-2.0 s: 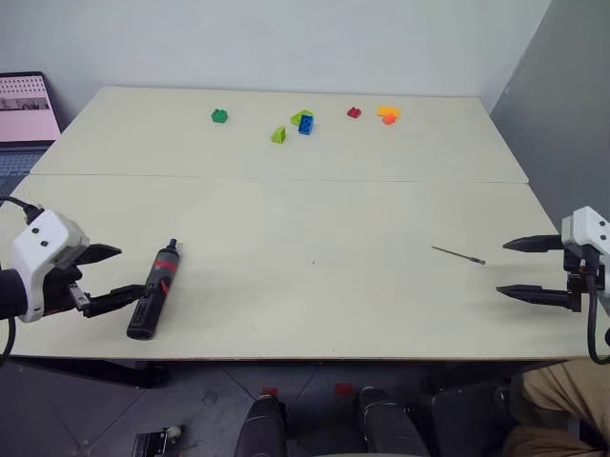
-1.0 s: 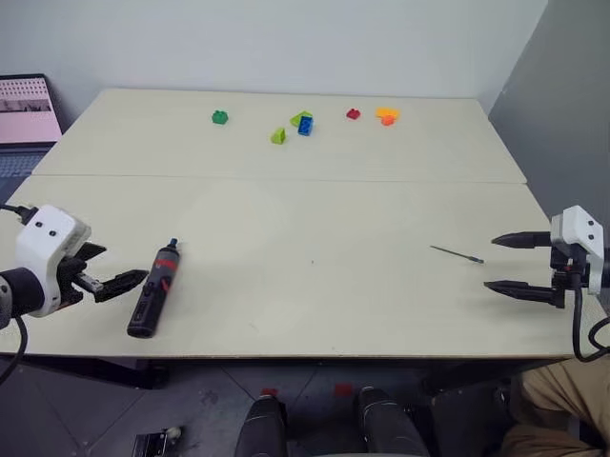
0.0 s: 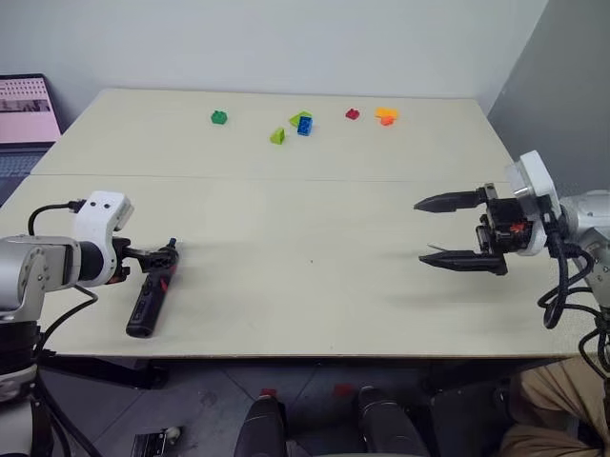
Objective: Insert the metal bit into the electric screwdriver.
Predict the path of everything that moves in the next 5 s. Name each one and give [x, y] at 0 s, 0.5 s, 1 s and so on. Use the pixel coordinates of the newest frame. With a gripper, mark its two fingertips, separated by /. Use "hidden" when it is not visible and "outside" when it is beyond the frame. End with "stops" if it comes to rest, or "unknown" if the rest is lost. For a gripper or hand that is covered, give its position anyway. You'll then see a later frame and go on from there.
black electric screwdriver: [154, 291] [154, 291] [154, 291] [154, 291] [155, 291] [158, 289] [209, 261] [302, 215] [339, 202] [331, 210] [330, 212]
left gripper: [133, 243]/[176, 258] [145, 234]/[183, 251] [156, 236]/[187, 254] [167, 234]/[197, 250] [169, 237]/[197, 253] [166, 246]/[187, 253] [218, 220]/[236, 226] [311, 176]/[326, 184] [344, 166]/[360, 175] [327, 179]/[345, 189] [326, 181]/[345, 192]
right gripper: [414, 207]/[418, 258] [409, 207]/[415, 258] [405, 214]/[412, 266] [401, 219]/[410, 272] [400, 219]/[409, 272] [400, 219]/[408, 272] [411, 217]/[415, 269] [427, 209]/[421, 260] [424, 193]/[409, 243] [417, 196]/[402, 247] [455, 196]/[442, 235]

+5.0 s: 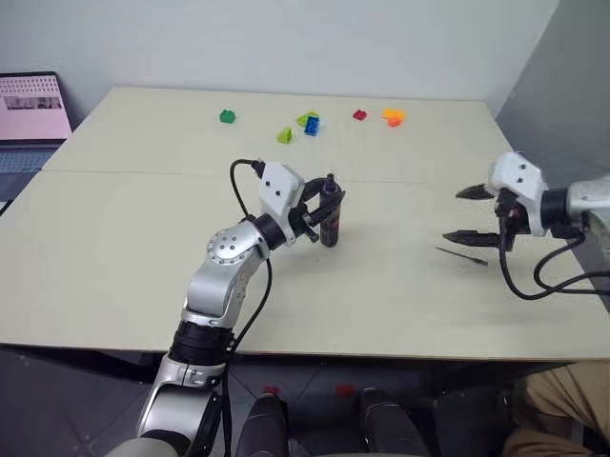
black electric screwdriver: [330, 212] [332, 212] [330, 211] [328, 211] [332, 212] [357, 229] [357, 234] stops
thin metal bit: [461, 256] [461, 256] [458, 255] [452, 246] [431, 203] [419, 149] [405, 141] [393, 138] [389, 142] [377, 151] [379, 156]
left gripper: [326, 181]/[345, 192] [331, 181]/[349, 192] [329, 180]/[347, 191] [327, 179]/[345, 190] [330, 178]/[349, 188] [361, 194]/[378, 207] [362, 198]/[378, 212] [363, 201]/[379, 216] stops
right gripper: [455, 196]/[442, 235] [457, 234]/[454, 267] [455, 246]/[455, 265] [452, 243]/[452, 249] [430, 202]/[430, 206] [417, 152]/[417, 156] [402, 144]/[401, 148] [389, 142]/[388, 146] [384, 146]/[383, 151] [373, 157]/[371, 161] [375, 159]/[374, 164]

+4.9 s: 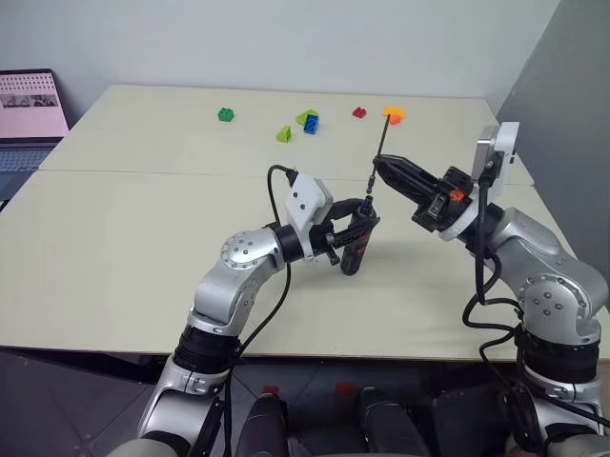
thin metal bit: [378, 154] [381, 162] [379, 162] [376, 163] [382, 167] [376, 167] [376, 169] [375, 166] [376, 163] [374, 166] [372, 169]
right gripper: [375, 158]/[374, 163] [378, 165]/[377, 169] [376, 165]/[375, 169] [374, 167]/[372, 171] [376, 175]/[374, 180] [373, 176]/[371, 180] [373, 177]/[371, 182] [371, 175]/[370, 180] [371, 173]/[370, 178] [370, 176]/[368, 180] [368, 178]/[366, 183]

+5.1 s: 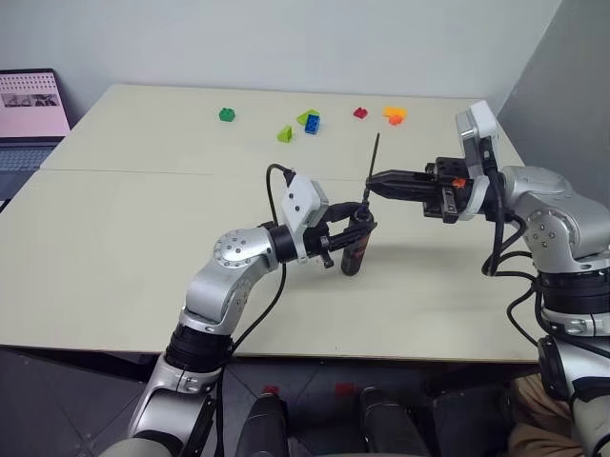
thin metal bit: [372, 169] [373, 172] [372, 174] [376, 175] [376, 176] [370, 182] [369, 180] [368, 178] [367, 178] [366, 181] [366, 184]
right gripper: [368, 179]/[366, 184] [368, 180]/[366, 186] [368, 184]/[366, 188] [369, 186]/[367, 190] [369, 187]/[368, 191] [366, 189]/[365, 194] [366, 189]/[365, 194] [365, 189]/[364, 193] [363, 189]/[362, 193] [363, 189]/[362, 194] [362, 192]/[361, 199]

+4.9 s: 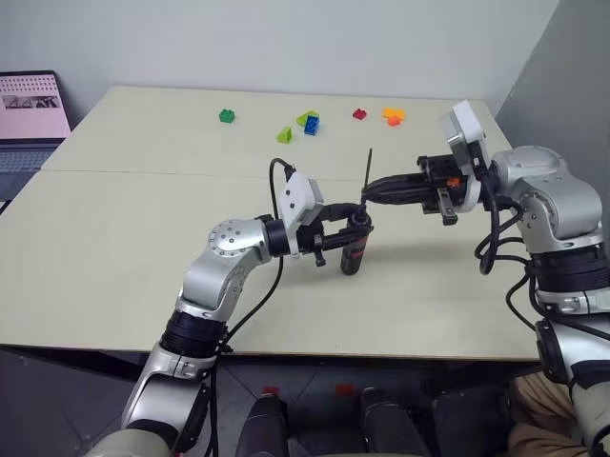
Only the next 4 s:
black electric screwdriver: [356, 241] [356, 241] [356, 241] [340, 232] [302, 209] [302, 220] [304, 223] stops
thin metal bit: [366, 184] [367, 185] [367, 186] [362, 184] [350, 181] [362, 228] [366, 236] stops
left gripper: [362, 208]/[374, 228] [362, 208]/[373, 228] [362, 208]/[373, 228] [350, 204]/[360, 223] [319, 195]/[328, 209] [326, 219]/[325, 234] [330, 222]/[327, 242] [289, 160]/[304, 187] [207, 190]/[225, 229]
right gripper: [362, 190]/[362, 195] [359, 197]/[357, 212] [360, 193]/[360, 217] [377, 192]/[377, 224] [416, 201]/[408, 243] [433, 207]/[421, 257] [442, 204]/[427, 254] [447, 194]/[432, 243] [472, 187]/[454, 230]

